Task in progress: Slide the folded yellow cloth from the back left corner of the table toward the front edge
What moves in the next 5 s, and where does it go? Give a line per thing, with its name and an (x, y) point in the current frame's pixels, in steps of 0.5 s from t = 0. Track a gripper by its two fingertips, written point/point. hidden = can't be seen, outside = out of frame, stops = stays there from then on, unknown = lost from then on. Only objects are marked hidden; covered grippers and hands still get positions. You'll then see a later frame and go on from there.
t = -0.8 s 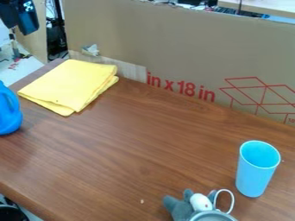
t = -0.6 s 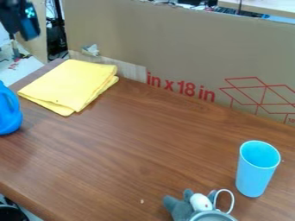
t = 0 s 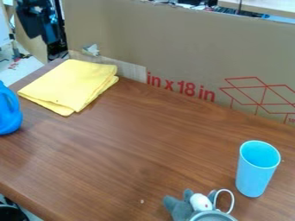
folded yellow cloth: (70, 86) (70, 86) (70, 86) (70, 87) (70, 88) (74, 95) (92, 124) (97, 142) (94, 153) (91, 165) (89, 171)
black robot gripper: (34, 36)/(52, 42) (46, 55)/(63, 62) (47, 60)/(64, 69) (50, 69)/(67, 78) (56, 80)/(71, 89) (63, 94)/(78, 104) (79, 123)/(94, 134) (84, 129)/(101, 140) (83, 120)/(100, 129) (83, 111)/(100, 119) (82, 105)/(100, 113)

